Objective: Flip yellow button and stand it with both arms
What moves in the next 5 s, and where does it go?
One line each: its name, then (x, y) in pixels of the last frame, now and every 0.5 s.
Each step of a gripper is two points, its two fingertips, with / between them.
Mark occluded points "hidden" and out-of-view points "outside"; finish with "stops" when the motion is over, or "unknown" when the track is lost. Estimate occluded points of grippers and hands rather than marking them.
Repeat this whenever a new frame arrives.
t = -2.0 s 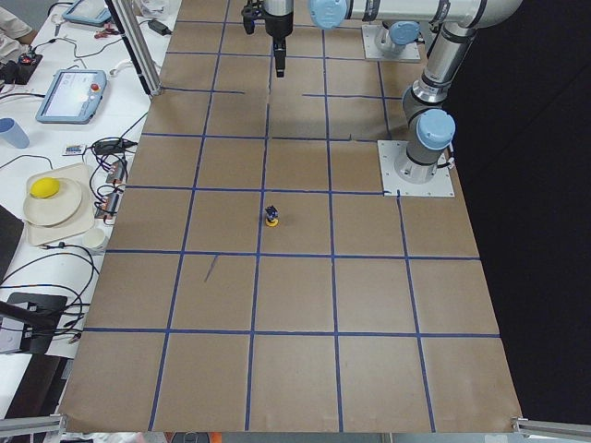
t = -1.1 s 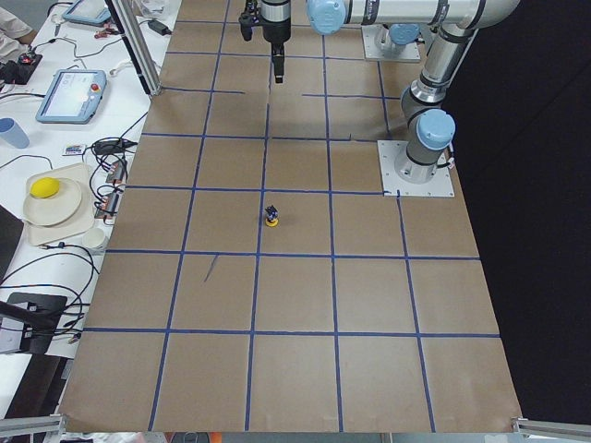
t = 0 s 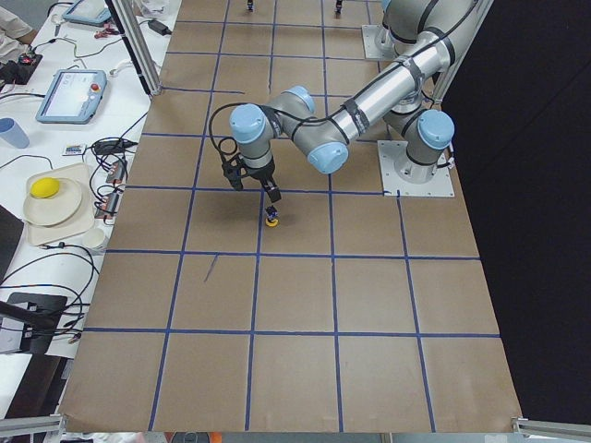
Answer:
yellow push button: (272, 216) (272, 216) (272, 216) (267, 210) (260, 198) (255, 190) hidden hidden hidden hidden hidden
robot's left gripper: (276, 195)/(263, 174) (275, 220)/(262, 199) (279, 226)/(266, 205) (278, 224)/(268, 209) (269, 218)/(263, 208) (256, 179)/(251, 169) (253, 102)/(248, 90) (257, 30)/(254, 17) outside outside outside

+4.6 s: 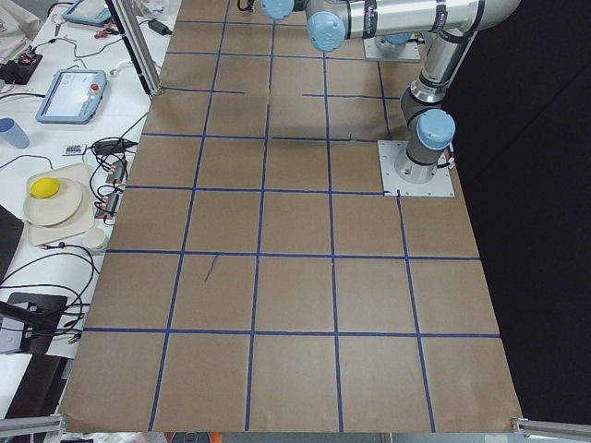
robot's left gripper: outside outside outside outside outside outside outside outside outside outside (269, 13)/outside

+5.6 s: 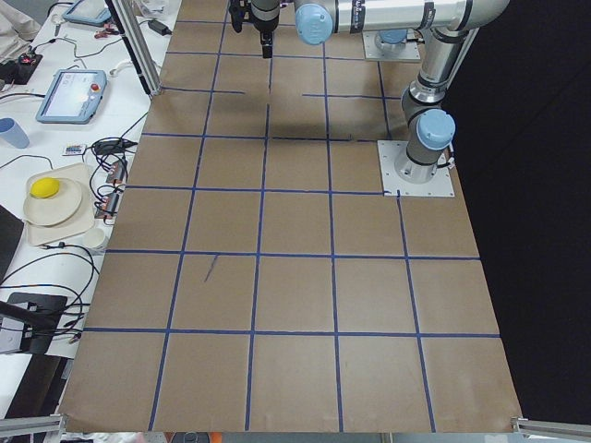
robot's left gripper: (265, 57)/(262, 31) (264, 74)/(259, 53) (274, 77)/(269, 58) (276, 73)/(273, 55) stops
robot's right gripper: outside outside outside outside (282, 5)/(288, 1) (285, 4)/outside (285, 5)/(290, 1) (284, 7)/(291, 2) (283, 8)/outside outside outside

